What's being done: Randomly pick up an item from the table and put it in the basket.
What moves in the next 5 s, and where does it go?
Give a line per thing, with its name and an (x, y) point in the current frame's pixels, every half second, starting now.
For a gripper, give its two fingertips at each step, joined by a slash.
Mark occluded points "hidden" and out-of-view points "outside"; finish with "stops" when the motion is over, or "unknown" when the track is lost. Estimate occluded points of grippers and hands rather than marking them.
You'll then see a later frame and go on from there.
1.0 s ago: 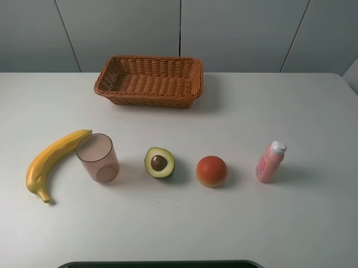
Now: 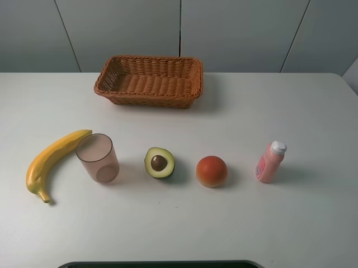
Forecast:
halved avocado: (159, 162) (159, 162) (159, 162) (159, 162) (159, 162) (159, 162) (159, 162) (158, 164) (157, 165) (155, 163) (152, 124)
black robot gripper: outside outside outside outside (236, 87)/(241, 81) (184, 133)/(199, 114) (141, 175)/(167, 145) (143, 184)/(169, 152) (146, 184)/(167, 156) (149, 175)/(162, 156) (145, 136)/(159, 117)

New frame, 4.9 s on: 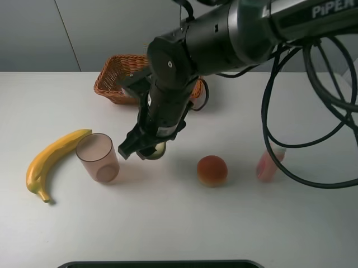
halved avocado: (152, 145) (152, 21) (158, 61) (161, 79) (171, 85) (168, 85) stops
black robot gripper: (145, 157)/(159, 137) (145, 31)/(158, 15) (156, 74)/(159, 54) (159, 92)/(159, 70) (155, 93)/(161, 68) outside outside outside outside outside outside

